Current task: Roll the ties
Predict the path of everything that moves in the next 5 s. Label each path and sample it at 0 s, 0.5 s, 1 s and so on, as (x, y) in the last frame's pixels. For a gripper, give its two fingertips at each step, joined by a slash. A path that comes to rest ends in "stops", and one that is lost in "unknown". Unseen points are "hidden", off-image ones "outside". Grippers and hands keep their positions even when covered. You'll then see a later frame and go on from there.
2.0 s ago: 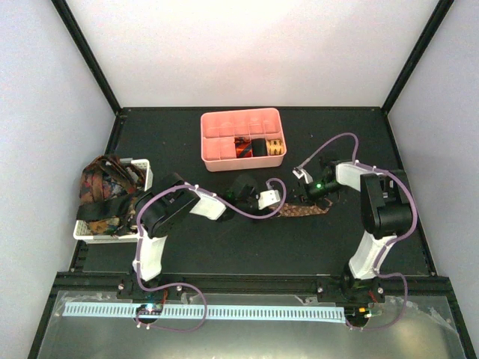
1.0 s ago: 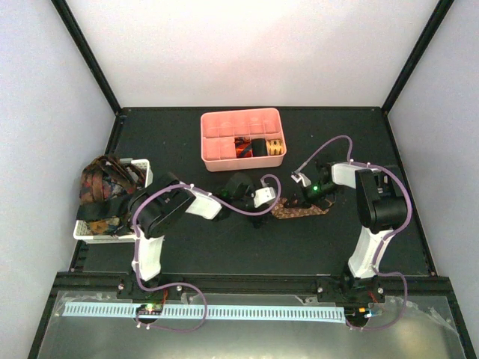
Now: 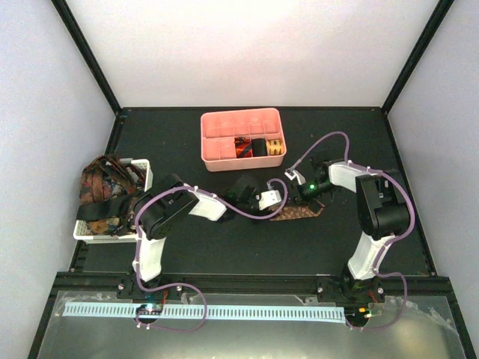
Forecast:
brown floral tie: (295, 210) (293, 210) (287, 209) stops
left gripper: (281, 203)/(280, 215) (271, 200)/(263, 224) (264, 198)/(259, 224) (270, 200)/(267, 215) (274, 202)/(272, 215) (275, 203)/(274, 215) (269, 200)/(265, 221) (266, 198)/(260, 226) (270, 199)/(264, 225) (278, 200)/(273, 218) (278, 202)/(272, 219)
right gripper: (288, 200)/(294, 206) (284, 202)/(287, 206) (277, 203)/(280, 207) (273, 203)/(275, 208) (282, 202)/(290, 209) (285, 199)/(298, 210) (282, 202)/(290, 209) (279, 204)/(282, 208) stops

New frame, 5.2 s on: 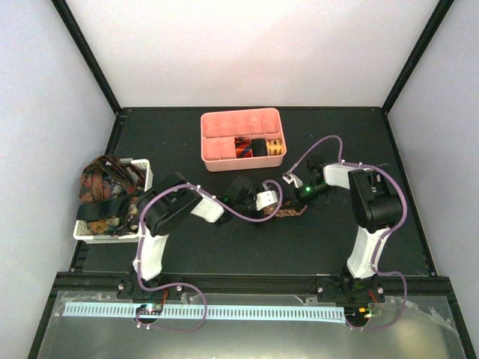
left gripper: (275, 201)/(267, 222) (266, 198)/(260, 225) (270, 200)/(267, 217) (275, 202)/(274, 214) (274, 200)/(272, 217) (270, 197)/(265, 224) (278, 198)/(272, 223) (279, 199)/(271, 223) (279, 200)/(272, 220) (283, 202)/(281, 214) (279, 202)/(276, 217)
right gripper: (280, 203)/(283, 209) (279, 204)/(282, 209) (280, 204)/(283, 209) (287, 197)/(297, 207) (284, 200)/(294, 208) (287, 201)/(290, 207) (291, 199)/(296, 207) (289, 201)/(293, 207) stops

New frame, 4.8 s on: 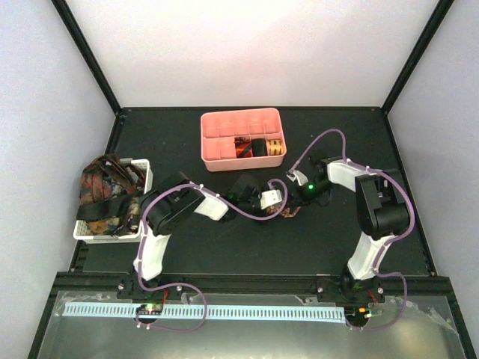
left gripper: (281, 203)/(279, 215) (275, 200)/(269, 220) (276, 202)/(274, 215) (279, 201)/(278, 213) (281, 202)/(280, 213) (281, 202)/(280, 213) (281, 202)/(280, 213) (281, 202)/(280, 213) (281, 202)/(280, 213) (272, 198)/(267, 221) (265, 195)/(259, 224)
right gripper: (287, 202)/(291, 208) (284, 202)/(288, 207) (282, 201)/(285, 207) (282, 202)/(286, 207) (290, 195)/(295, 201) (292, 193)/(297, 202) (291, 193)/(296, 204) (288, 198)/(292, 207) (288, 199)/(291, 205) (286, 198)/(288, 203) (284, 196)/(285, 200)

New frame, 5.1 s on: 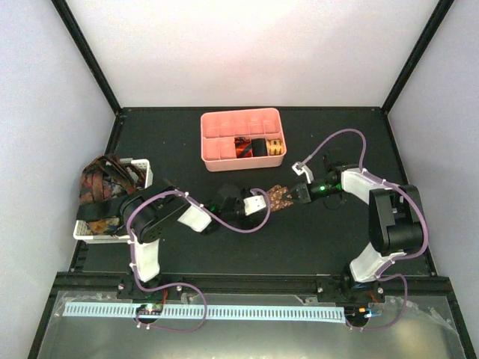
brown floral tie: (279, 198) (279, 189) (279, 148) (273, 115) (270, 115) (269, 112) (269, 121) (269, 124) (272, 127) (278, 130) (279, 130)
left gripper: (263, 194)/(259, 224) (256, 189)/(259, 212) (243, 184)/(251, 196) (234, 175)/(247, 189) (230, 167)/(244, 184) (227, 164)/(241, 181) stops
right gripper: (284, 195)/(285, 200) (284, 186)/(285, 191) (283, 145)/(285, 149) (277, 112)/(278, 117) (272, 114)/(275, 119) (270, 113)/(273, 118) (270, 122)/(274, 125) (269, 125)/(274, 128) (272, 129)/(276, 132) (278, 133)/(282, 136) (277, 132)/(283, 134)

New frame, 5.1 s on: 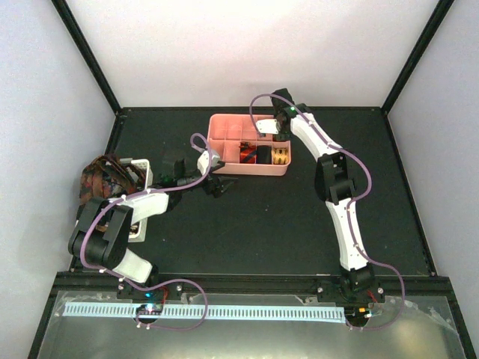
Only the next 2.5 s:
left gripper: (225, 163)/(239, 179) (225, 163)/(239, 179) (222, 156)/(235, 168) (216, 141)/(226, 147) (201, 139)/(209, 143) (191, 165)/(198, 170)
right gripper: (276, 132)/(283, 133) (275, 131)/(283, 132) (277, 125)/(285, 126) (282, 115)/(291, 118) (298, 122)/(306, 135) (311, 155)/(317, 171)

